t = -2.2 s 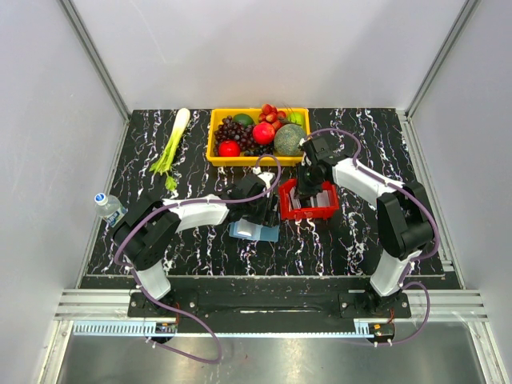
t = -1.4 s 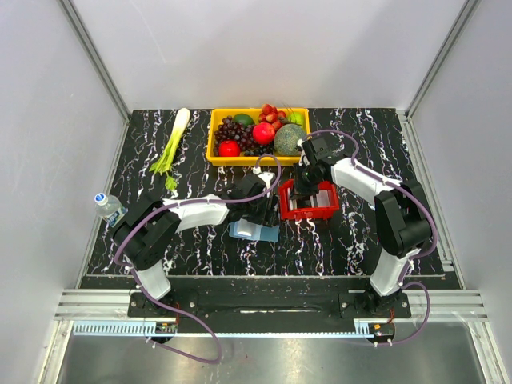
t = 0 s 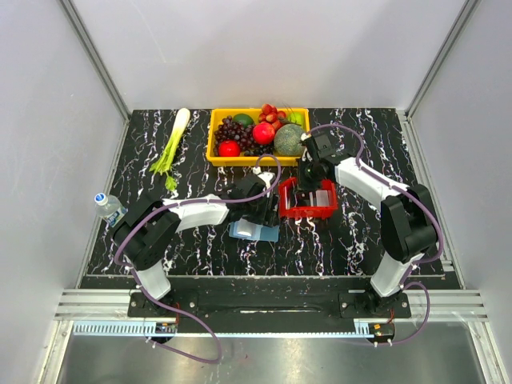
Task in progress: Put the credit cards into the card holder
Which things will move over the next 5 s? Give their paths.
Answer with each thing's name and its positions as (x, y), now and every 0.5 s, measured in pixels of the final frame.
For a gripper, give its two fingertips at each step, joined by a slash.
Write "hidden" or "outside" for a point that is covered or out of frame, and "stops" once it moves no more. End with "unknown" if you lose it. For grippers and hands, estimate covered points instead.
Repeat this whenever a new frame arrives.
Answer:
robot's right gripper: (296, 191)/(296, 191) (294, 194)/(294, 194) (286, 195)/(286, 195) (290, 193)/(290, 193) (289, 192)/(289, 192) (287, 194)/(287, 194) (287, 194)/(287, 194) (286, 197)/(286, 197) (285, 196)/(290, 198) (284, 197)/(286, 198) (286, 198)/(286, 198)

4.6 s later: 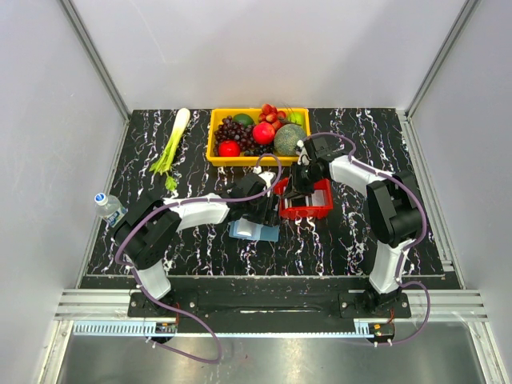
red plastic bin of cards: (304, 198) (302, 198) (302, 198) (302, 198) (303, 199) (310, 201) (318, 198) (318, 198) (312, 198) stops
robot's right gripper: (284, 197)/(286, 198) (287, 198)/(287, 198) (288, 196)/(288, 196) (284, 196)/(285, 196) (293, 195)/(299, 195) (315, 206)/(322, 206) (314, 188)/(324, 186) (303, 203)/(315, 201) (309, 199)/(309, 199) (300, 198)/(311, 195) (297, 204)/(310, 200)

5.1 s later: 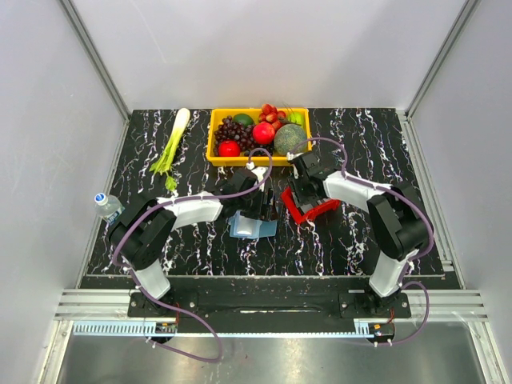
red plastic bin of cards: (310, 199) (309, 197) (307, 198) (305, 200) (305, 201) (306, 201) (306, 201) (305, 201) (302, 203) stops
robot's right gripper: (299, 203)/(308, 200) (302, 194)/(302, 194) (293, 194)/(293, 194) (291, 203)/(291, 203) (301, 195)/(302, 195) (291, 198)/(291, 198) (282, 203)/(285, 202) (281, 207)/(285, 206) (279, 208)/(282, 208) stops

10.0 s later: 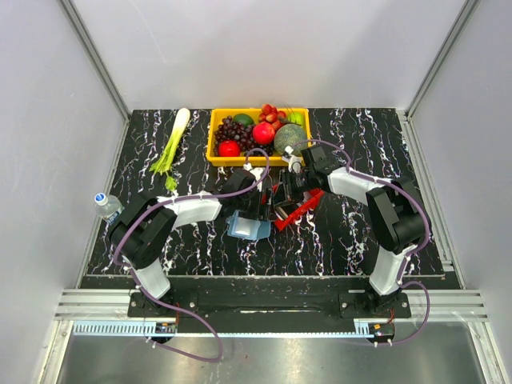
robot's left gripper: (260, 216)/(276, 218) (255, 214)/(272, 216) (255, 210)/(272, 212) (254, 211)/(271, 212) (254, 211)/(271, 212) (253, 212)/(269, 213) (248, 212)/(265, 212) stops
robot's right gripper: (270, 205)/(271, 206) (274, 204)/(278, 204) (288, 197)/(298, 195) (294, 199)/(301, 196) (291, 200)/(291, 200) (279, 202)/(285, 201) (272, 209)/(277, 208) (271, 209)/(275, 209) (270, 208)/(270, 208) stops

